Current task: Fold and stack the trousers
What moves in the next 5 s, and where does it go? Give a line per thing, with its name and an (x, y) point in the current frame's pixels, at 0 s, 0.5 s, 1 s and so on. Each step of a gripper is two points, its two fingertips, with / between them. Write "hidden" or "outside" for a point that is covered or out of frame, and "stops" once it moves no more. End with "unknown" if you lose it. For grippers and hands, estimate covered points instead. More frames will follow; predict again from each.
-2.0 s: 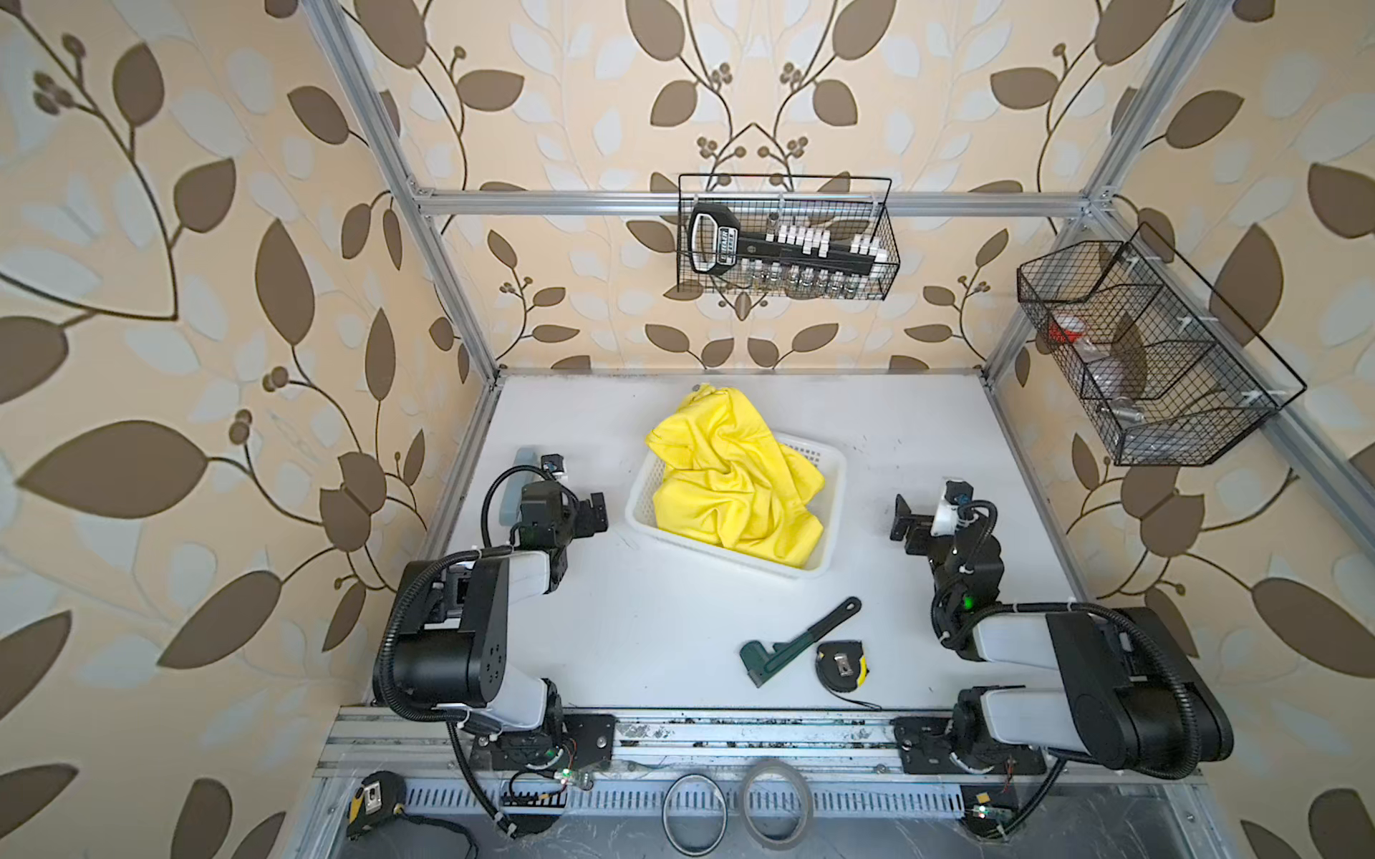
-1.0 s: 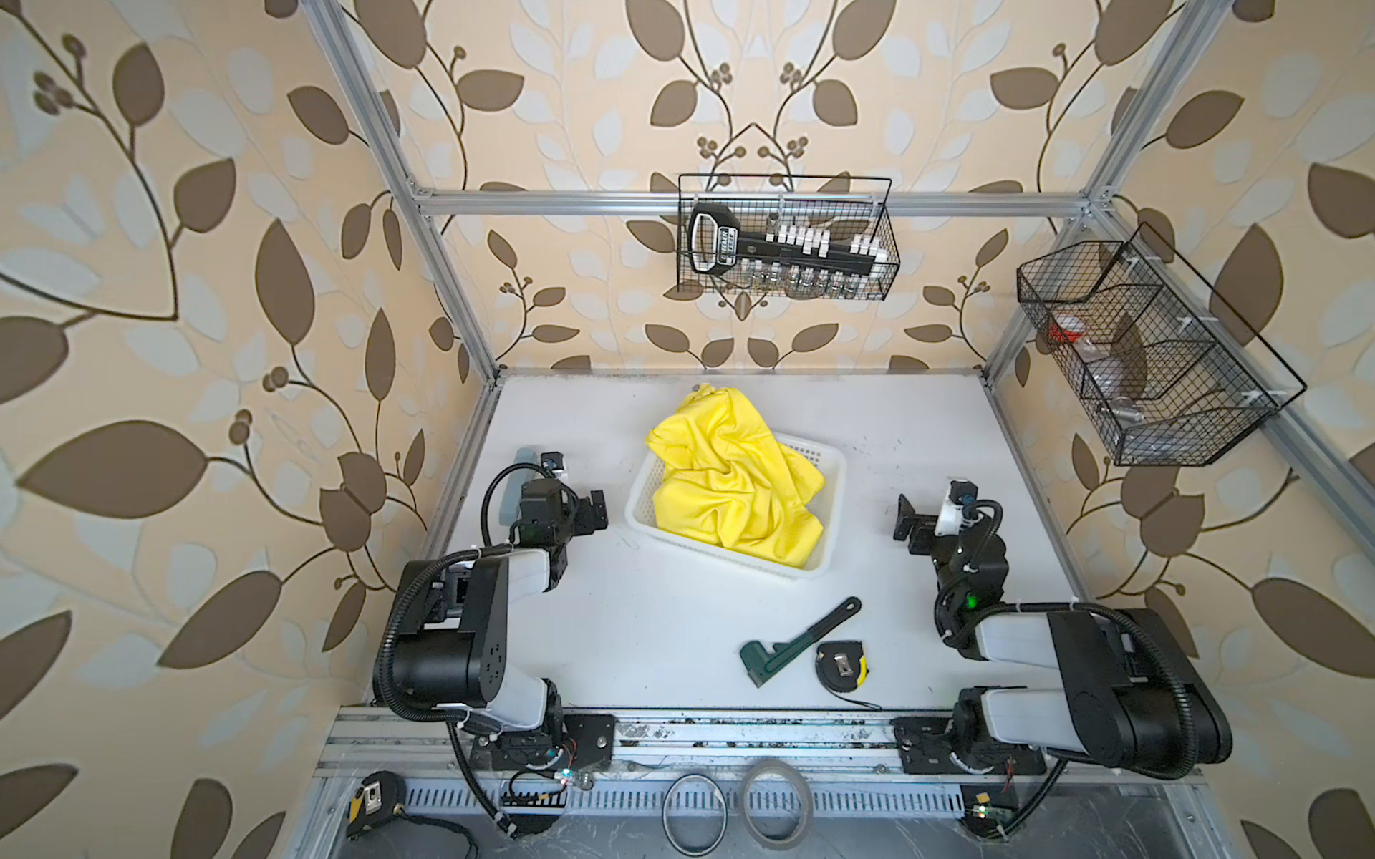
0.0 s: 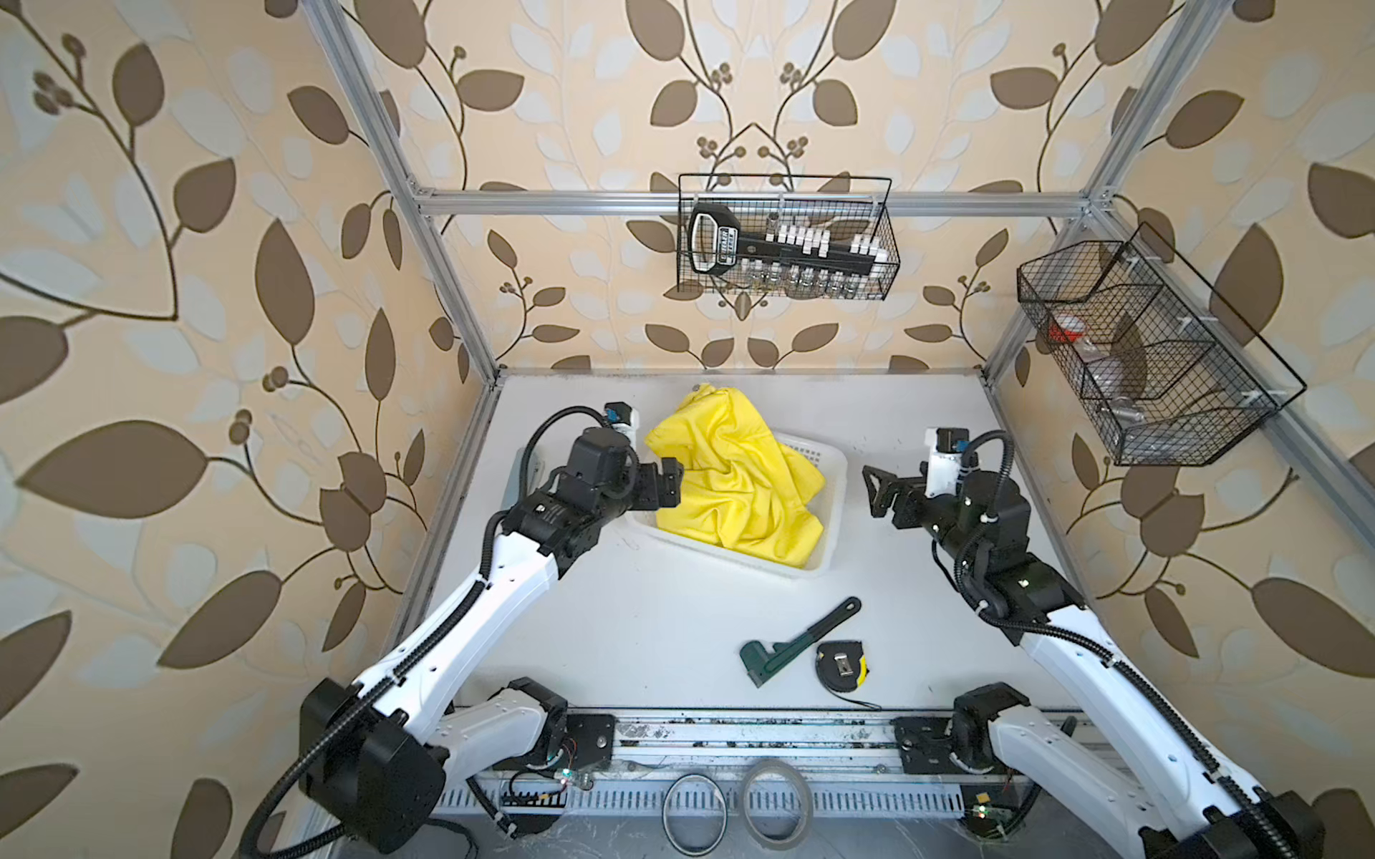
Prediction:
yellow trousers: (735, 481) (735, 481) (737, 481) (746, 483) (726, 472) (640, 479) (592, 560) (649, 567) (700, 561) (715, 551) (707, 549)
white plastic basket: (739, 496) (739, 496) (739, 496) (743, 496) (748, 496) (810, 464) (825, 425) (820, 402) stops
robot's left gripper: (626, 470)/(680, 468) (699, 476)/(750, 484) (715, 476)/(759, 483) (750, 480)/(754, 480) (715, 440)/(720, 440) (575, 472)/(580, 472) (583, 508)/(588, 507) (696, 532)/(700, 531) (765, 522)/(769, 522) (744, 509)/(756, 509) (638, 515)/(681, 515)
robot's right gripper: (865, 469)/(917, 466) (826, 504)/(875, 508) (820, 513)/(855, 520) (830, 508)/(851, 514) (846, 496)/(854, 498) (900, 469)/(907, 471) (913, 429)/(920, 431) (905, 399)/(915, 401) (898, 375)/(919, 378) (881, 393)/(920, 397) (798, 519)/(840, 513)

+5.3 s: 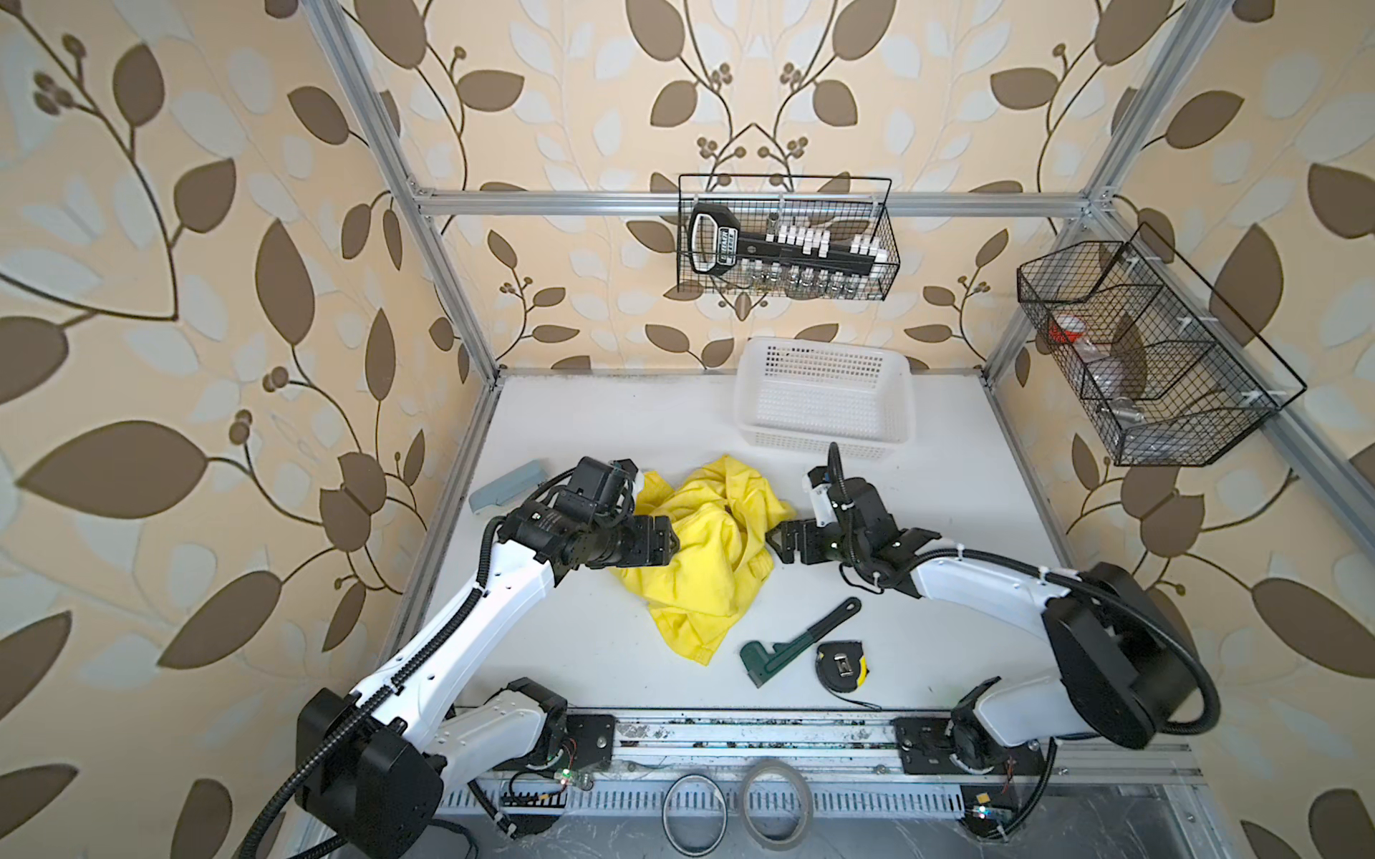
yellow trousers: (702, 548) (701, 546) (730, 520) (726, 526) (721, 532) (713, 537) (694, 542) (685, 556) stops
robot's left gripper: (632, 548)/(677, 545) (672, 552)/(680, 551) (644, 491)/(645, 491) (591, 449)/(592, 449) (596, 482)/(597, 482) (579, 484)/(581, 484) (606, 493)/(611, 493) (536, 514)/(571, 506) (574, 518)/(632, 507) (601, 535)/(634, 533) (606, 538)/(608, 538)
robot's right gripper: (767, 536)/(809, 531) (754, 516)/(768, 515) (832, 455)/(834, 455) (951, 417)/(953, 417) (899, 463)/(900, 463) (804, 449)/(805, 449) (674, 423)/(674, 423) (618, 526)/(632, 514) (764, 508)/(796, 495) (764, 546)/(796, 540) (756, 529)/(757, 529)

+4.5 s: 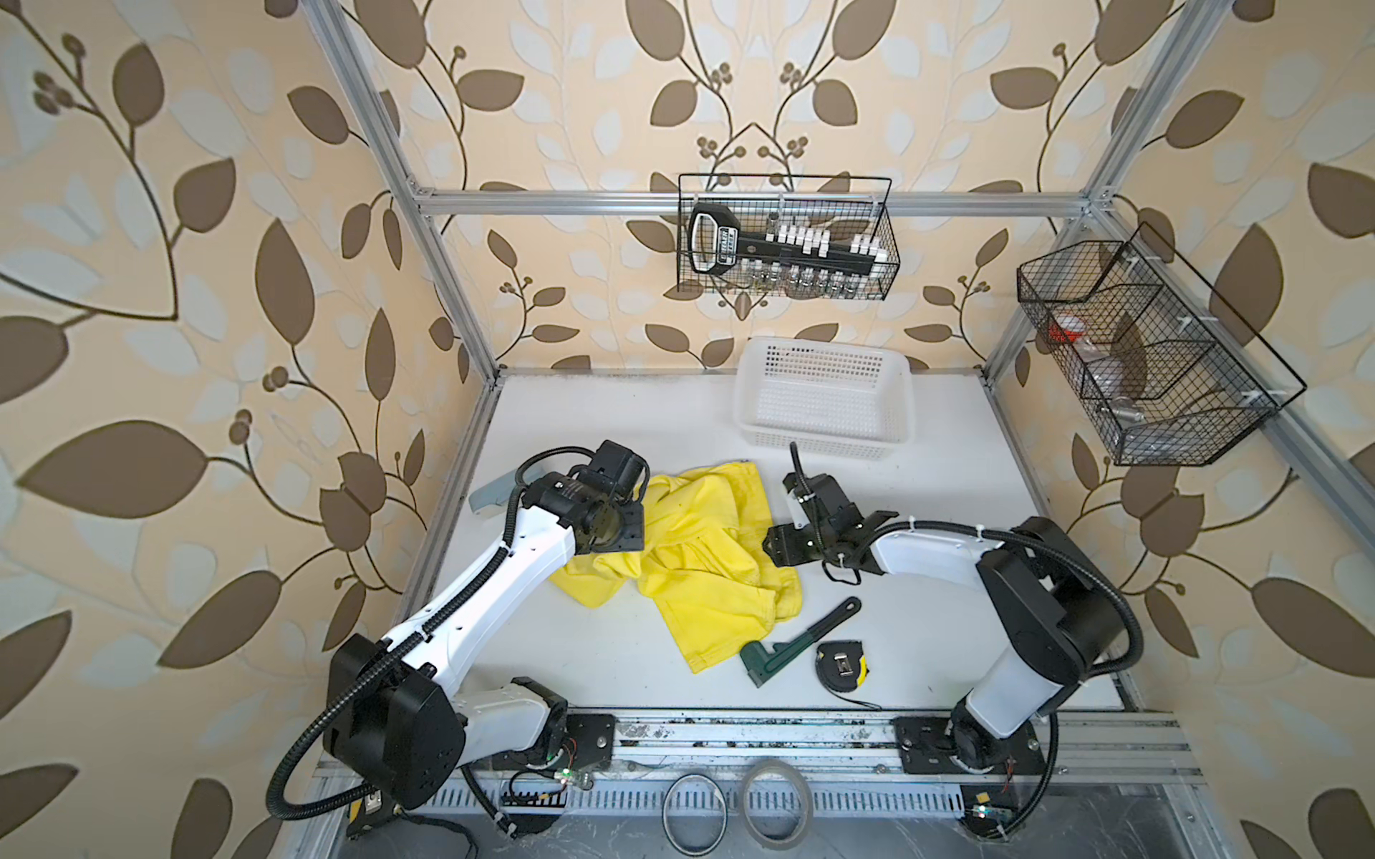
yellow trousers: (687, 556) (687, 556) (725, 512) (752, 491) (763, 526) (767, 540) (761, 543) stops
robot's left gripper: (601, 535)/(634, 533) (606, 538)/(608, 538) (588, 454)/(590, 455) (618, 424)/(620, 424) (633, 547)/(635, 547) (622, 577)/(626, 577) (604, 562)/(646, 561) (625, 558)/(668, 565) (661, 529)/(699, 540) (722, 516)/(747, 537) (733, 537)/(742, 548)
robot's right gripper: (764, 546)/(796, 540) (756, 529)/(757, 529) (864, 428)/(865, 428) (947, 396)/(948, 396) (910, 536)/(911, 536) (903, 563)/(931, 575) (883, 543)/(919, 558) (873, 536)/(875, 537) (877, 528)/(878, 528) (877, 517)/(877, 518) (875, 516)/(876, 516)

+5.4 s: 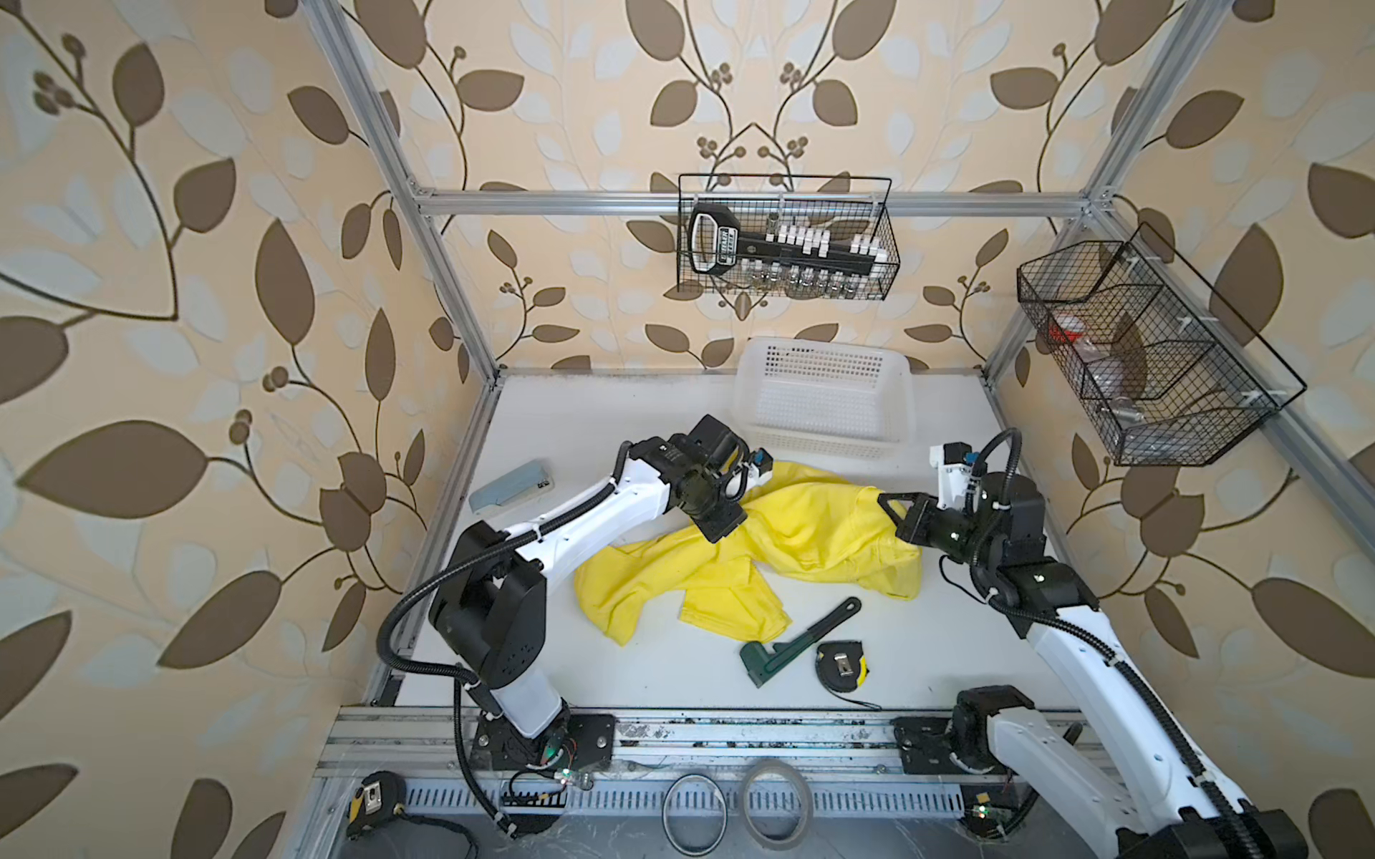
yellow trousers: (756, 537) (748, 512) (749, 528) (755, 537) (758, 538) (761, 539) (773, 532) (784, 532) (791, 535) (793, 539) (779, 520)
robot's left gripper: (731, 521)/(731, 522) (693, 403)/(693, 403) (696, 549)/(696, 549) (701, 549)/(701, 549) (700, 552)/(701, 552) (700, 553)/(701, 553) (727, 576)/(731, 578) (691, 561)/(733, 581) (599, 611)/(645, 603) (638, 607)/(647, 605) (601, 528)/(602, 528)
robot's right gripper: (880, 498)/(881, 498) (882, 385)/(883, 385) (866, 477)/(867, 477) (868, 514)/(891, 520) (877, 586)/(913, 604) (863, 618)/(875, 623) (935, 535)/(936, 536) (983, 500)/(984, 500) (967, 513)/(968, 513) (952, 517)/(953, 518) (981, 491)/(982, 491)

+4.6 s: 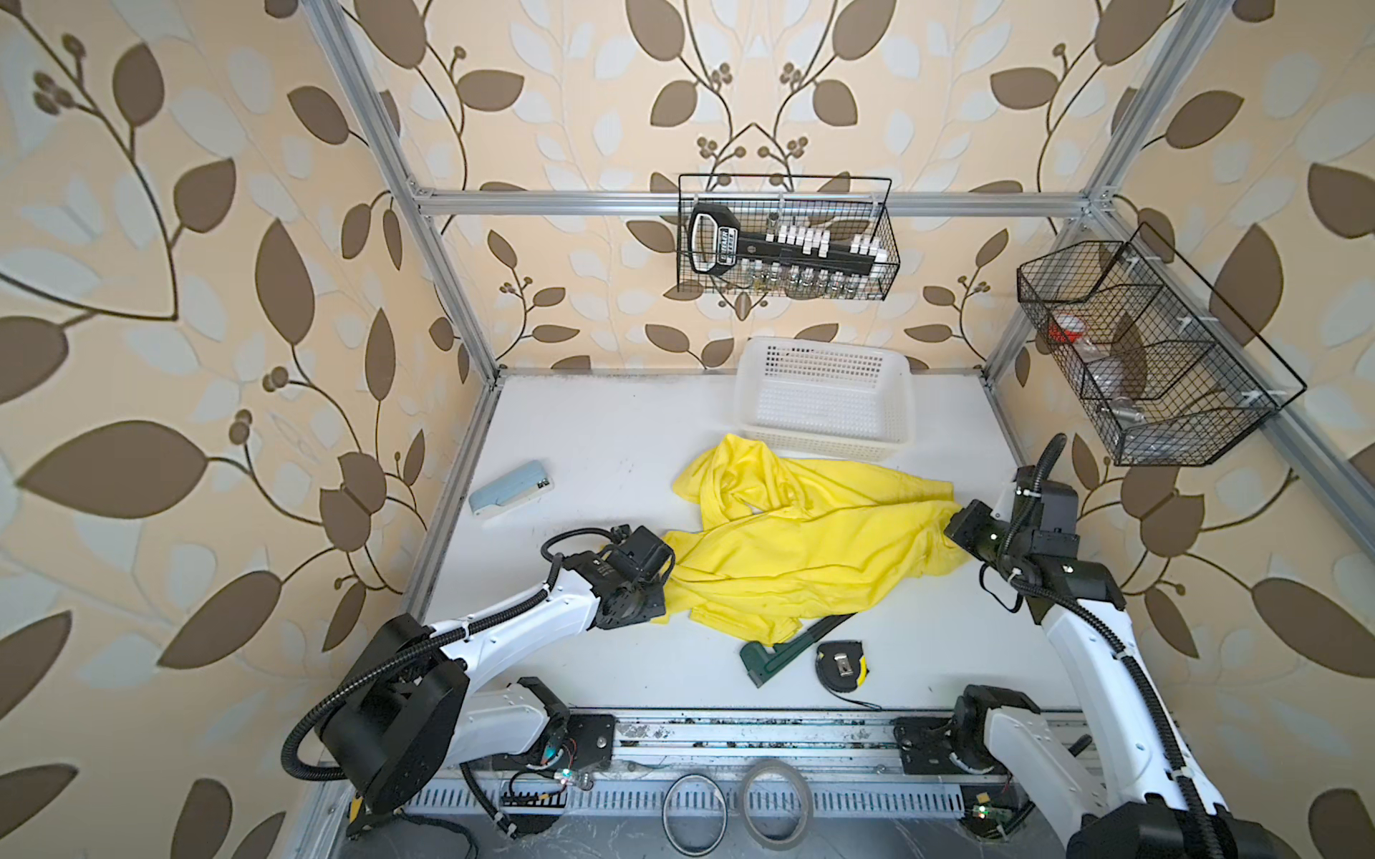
yellow trousers: (793, 539) (776, 515) (778, 485) (778, 510) (779, 534) (780, 554) (780, 554) (777, 544) (785, 510) (785, 475) (775, 446)
robot's left gripper: (641, 604)/(641, 604) (588, 506)/(588, 505) (582, 440)/(582, 440) (626, 605)/(626, 605) (594, 568)/(638, 560) (564, 539)/(604, 516) (571, 538)/(598, 524) (565, 511)/(566, 511) (485, 412)/(486, 411) (452, 443)/(454, 443) (443, 423)/(444, 422)
robot's right gripper: (953, 517)/(954, 518) (991, 475)/(991, 475) (1002, 417)/(1003, 417) (980, 513)/(981, 514) (993, 565)/(994, 565) (979, 569)/(980, 569) (968, 560)/(969, 561) (970, 546)/(971, 546) (1025, 461)/(1026, 462) (967, 314)/(968, 315) (972, 273)/(973, 273)

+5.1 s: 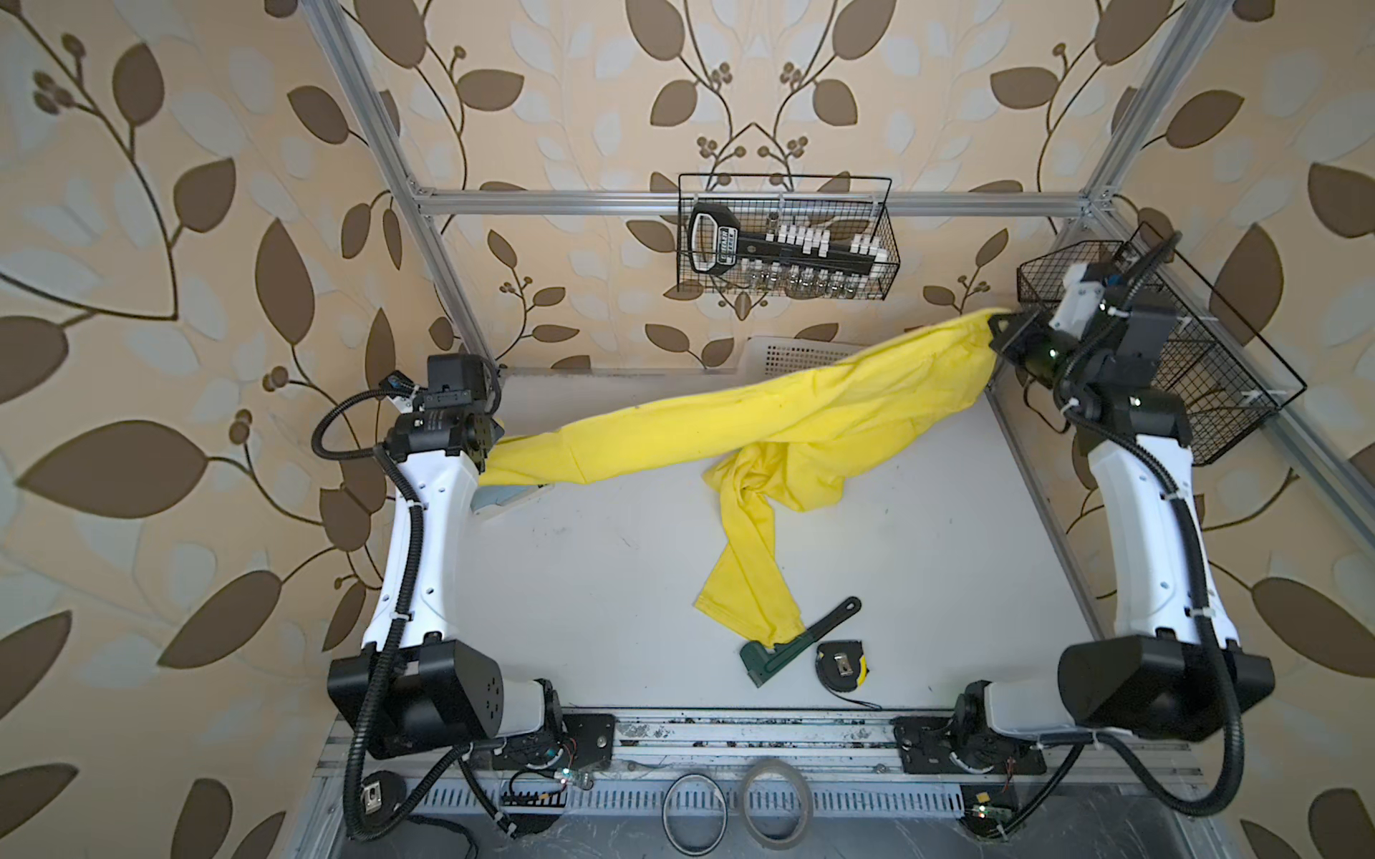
yellow trousers: (773, 440) (773, 515) (764, 536) (754, 508) (769, 535) (777, 545) (773, 549) (766, 552) stops
robot's left gripper: (450, 446)/(451, 445) (508, 559)/(508, 558) (495, 539)/(496, 538) (451, 485)/(451, 484) (497, 583)/(498, 583) (499, 600)/(499, 598) (473, 610)/(485, 587) (525, 554)/(563, 517) (661, 519)/(707, 507) (709, 511)/(740, 509) (710, 494)/(711, 494)
robot's right gripper: (992, 317)/(993, 317) (986, 514)/(987, 514) (982, 515)/(983, 516) (957, 437)/(958, 438) (976, 544)/(977, 544) (998, 560)/(998, 561) (1011, 566)/(1027, 591) (942, 498)/(981, 524) (899, 513)/(938, 531) (902, 555)/(935, 575) (929, 564)/(961, 593)

